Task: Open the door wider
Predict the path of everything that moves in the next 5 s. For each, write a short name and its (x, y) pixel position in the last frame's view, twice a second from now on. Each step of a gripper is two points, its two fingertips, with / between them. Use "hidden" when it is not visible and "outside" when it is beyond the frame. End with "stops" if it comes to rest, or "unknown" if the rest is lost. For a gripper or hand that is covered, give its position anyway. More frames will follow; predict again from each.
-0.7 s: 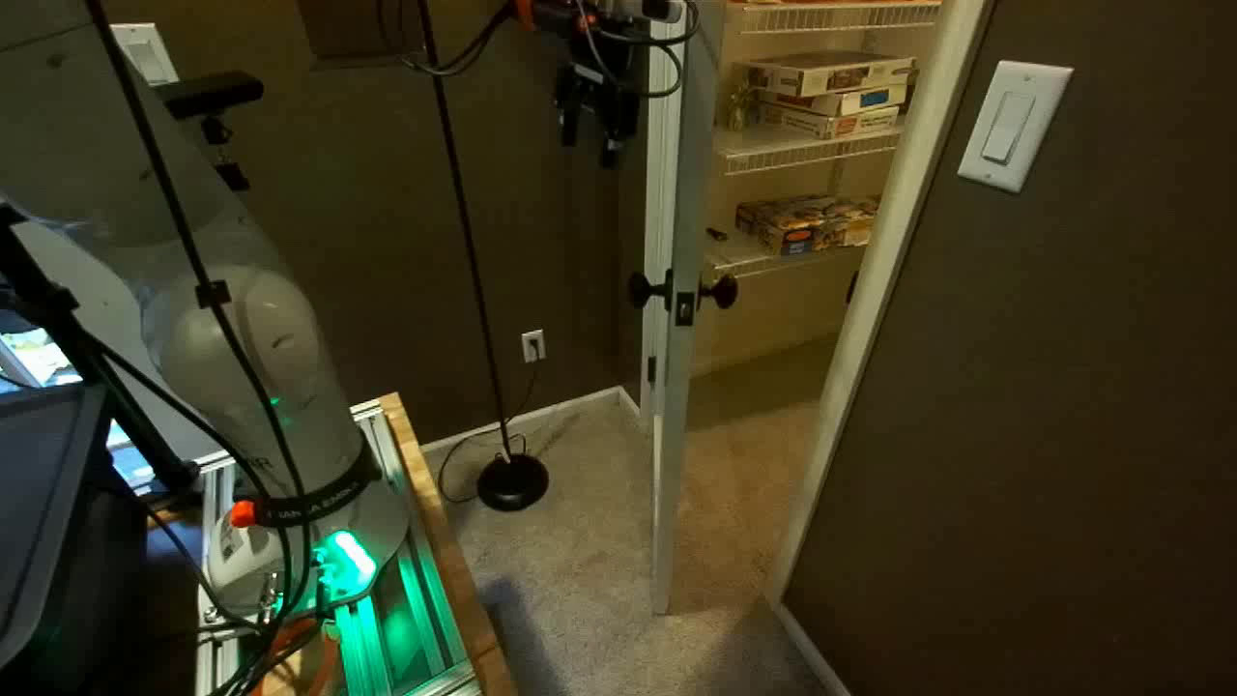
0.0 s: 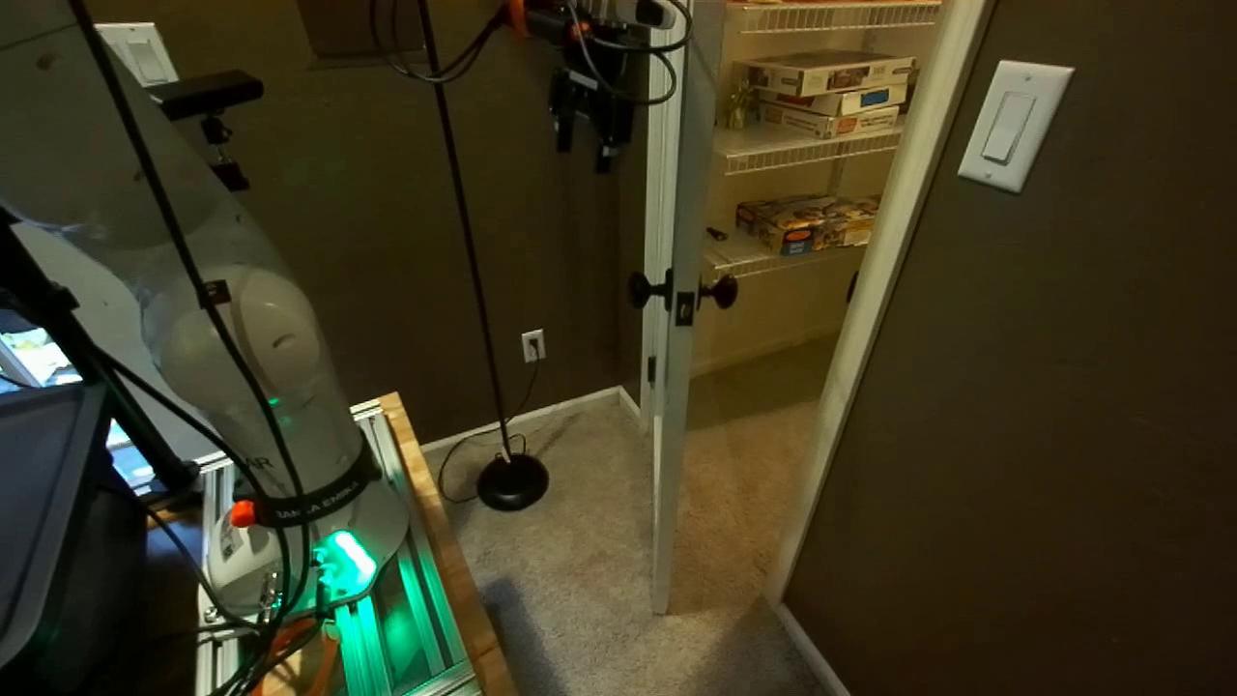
white door with dark knob: (678, 271) (678, 271) (678, 271) (678, 271) (678, 271) (678, 271) (676, 271) (661, 271) (630, 269) (606, 265) (582, 261)
gripper: (601, 174)/(566, 155) (597, 215)/(563, 185) (636, 213)/(593, 172) (634, 212)/(592, 172) (684, 234)/(659, 171) (742, 192)/(728, 121) (746, 183)/(731, 116) (709, 183)/(693, 117) (658, 174)/(637, 110) (610, 167)/(584, 108) (585, 155)/(555, 101)

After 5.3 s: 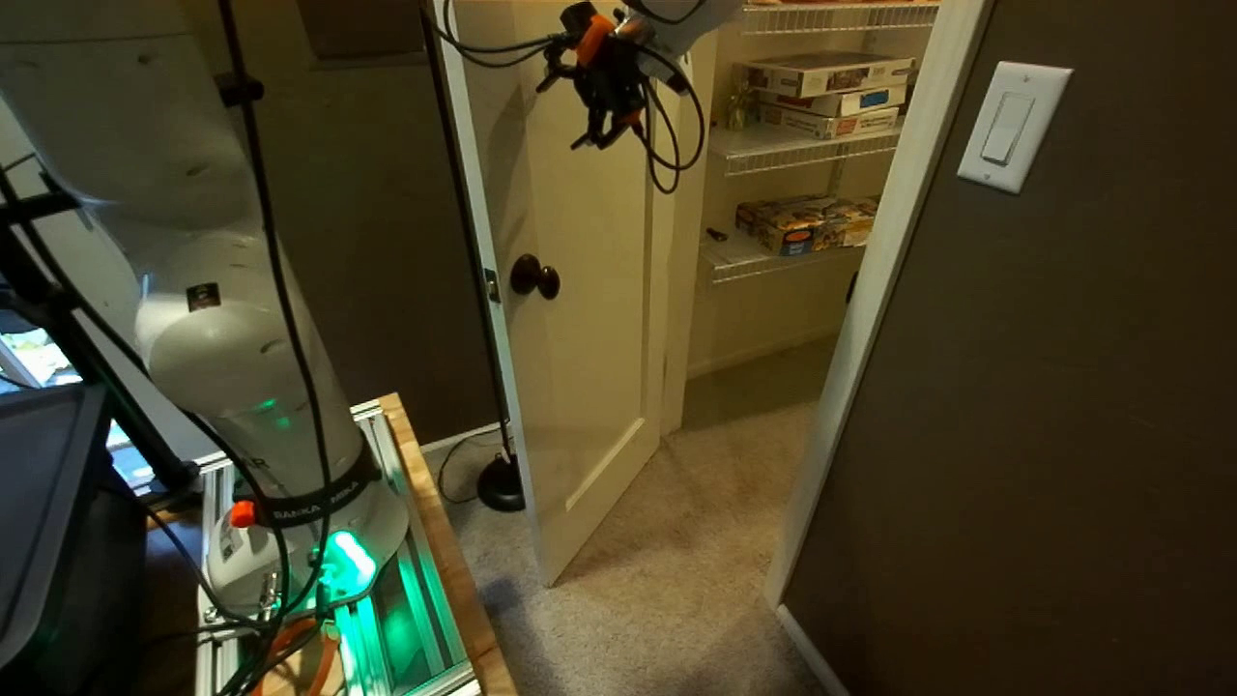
white door with dark knob: (566, 259) (561, 257) (560, 257) (552, 252) (541, 244) (529, 236) stops
gripper: (573, 148)/(542, 96) (569, 146)/(537, 95) (555, 153)/(526, 100) (523, 161)/(498, 105) (495, 152)/(471, 98) (495, 139)/(473, 87) (505, 140)/(485, 88) (538, 151)/(514, 100) (529, 162)/(504, 113) (537, 133)/(510, 88) (535, 124)/(507, 80)

